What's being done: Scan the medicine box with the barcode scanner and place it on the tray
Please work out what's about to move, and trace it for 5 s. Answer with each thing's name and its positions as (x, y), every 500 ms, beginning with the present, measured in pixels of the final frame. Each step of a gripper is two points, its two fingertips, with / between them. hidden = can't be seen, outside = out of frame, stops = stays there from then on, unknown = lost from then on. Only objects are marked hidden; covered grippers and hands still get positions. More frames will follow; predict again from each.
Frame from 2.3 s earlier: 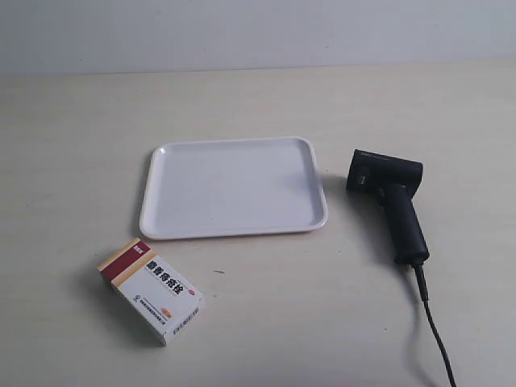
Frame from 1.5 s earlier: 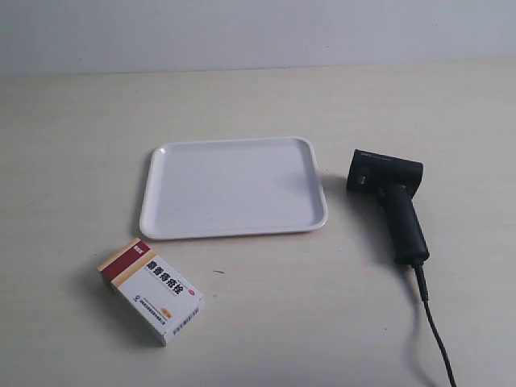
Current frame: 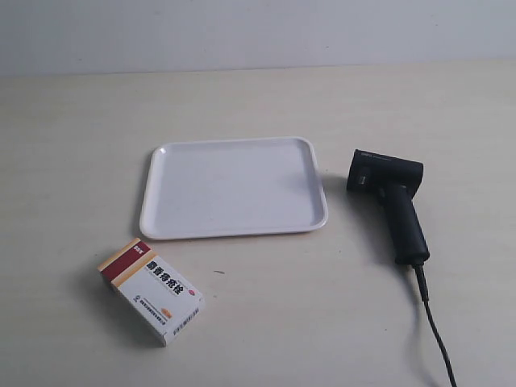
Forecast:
robot's left gripper: outside outside (75, 91)/(75, 92) (92, 82)/(93, 82) (99, 76)/(100, 76) (111, 119)/(111, 119) (72, 164)/(130, 164) (75, 255)/(157, 223) (97, 285)/(177, 252) (107, 290)/(184, 256) (127, 268)/(147, 318)
robot's right gripper: outside outside outside outside outside outside (491, 140)/(491, 140) (490, 137)/(491, 137) stops

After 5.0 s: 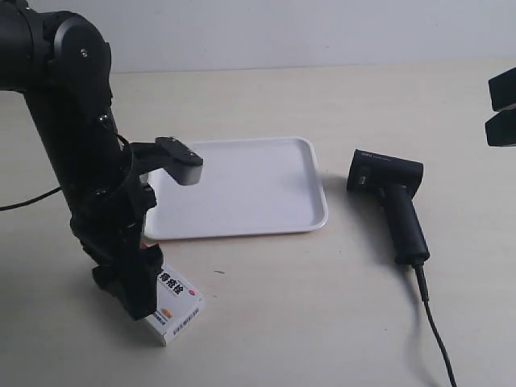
robot's left gripper: (127, 268)/(147, 318) (151, 262)/(100, 321) (159, 263)/(110, 324) (183, 236)/(133, 293) (179, 245)/(120, 298) (184, 242)/(122, 289) (182, 258)/(121, 303) (182, 266)/(121, 311) (180, 267)/(128, 319) (186, 268)/(138, 322) (182, 272)/(132, 325)

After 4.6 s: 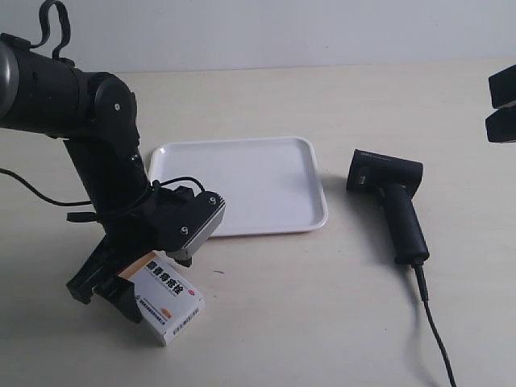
white and red medicine box: (152, 291) (152, 291) (157, 289) (155, 277) (147, 258) (154, 245) (161, 239) (166, 233) (167, 232) stops
robot's left gripper: (186, 268)/(138, 322) (175, 277)/(123, 329) (180, 266)/(132, 318) (156, 284)/(114, 320) (148, 244)/(115, 287) (162, 230)/(143, 278) (165, 226)/(148, 274) (170, 217)/(154, 265) (170, 216)/(155, 264) (172, 213)/(158, 260) (172, 212)/(158, 260)
robot's right gripper: (487, 131)/(488, 131) (487, 131)/(488, 131) (487, 131)/(488, 131) (487, 131)/(488, 131) (488, 151)/(488, 151) (434, 190)/(476, 197) (388, 188)/(445, 204) (374, 202)/(427, 215) (369, 202)/(420, 217) (377, 199)/(412, 209) (378, 202)/(412, 210)

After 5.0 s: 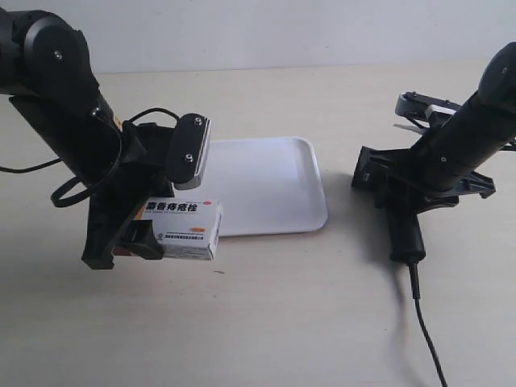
white and red medicine box: (168, 228) (151, 196) (167, 179) (181, 165) (182, 158) (183, 154) (186, 154) (193, 159) (199, 167) stops
black barcode scanner: (394, 201) (376, 189) (356, 190) (340, 190) (337, 191) (348, 186) (384, 176) (404, 179) (396, 193) (391, 197) (392, 197)
robot's left gripper: (172, 212)/(158, 260) (148, 180)/(140, 225) (170, 153)/(169, 194) (179, 155)/(176, 195) (182, 155)/(179, 195) (181, 141)/(178, 183) (183, 140)/(181, 182) (195, 148)/(194, 188) (196, 154)/(196, 193) (197, 158)/(196, 197) (197, 158)/(196, 197)
robot's right gripper: (378, 202)/(412, 210) (351, 193)/(388, 194) (331, 198)/(366, 194) (320, 194)/(354, 189) (317, 189)/(350, 184) (313, 194)/(346, 189) (389, 167)/(426, 168) (387, 184)/(423, 186) (375, 194)/(409, 196) (374, 197)/(408, 200) (365, 197)/(416, 201)

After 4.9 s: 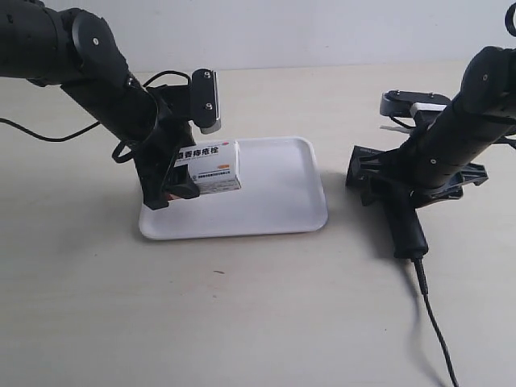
white and red medicine box: (200, 169) (207, 156) (212, 162) (217, 168) (221, 173) (224, 178) (226, 182) stops
robot's left gripper: (197, 158)/(196, 197) (207, 142)/(207, 180) (223, 159)/(224, 193) (221, 164)/(222, 198) (222, 158)/(225, 197) (219, 143)/(222, 168) (189, 121)/(189, 121) (98, 29)/(98, 30) (0, 113)/(1, 114) (1, 134)/(2, 135) outside
robot's right gripper: (365, 196)/(416, 201) (373, 175)/(427, 181) (384, 151)/(441, 157) (385, 155)/(442, 160) (385, 155)/(442, 161) (385, 155)/(442, 161) (410, 157)/(418, 158) outside outside stops

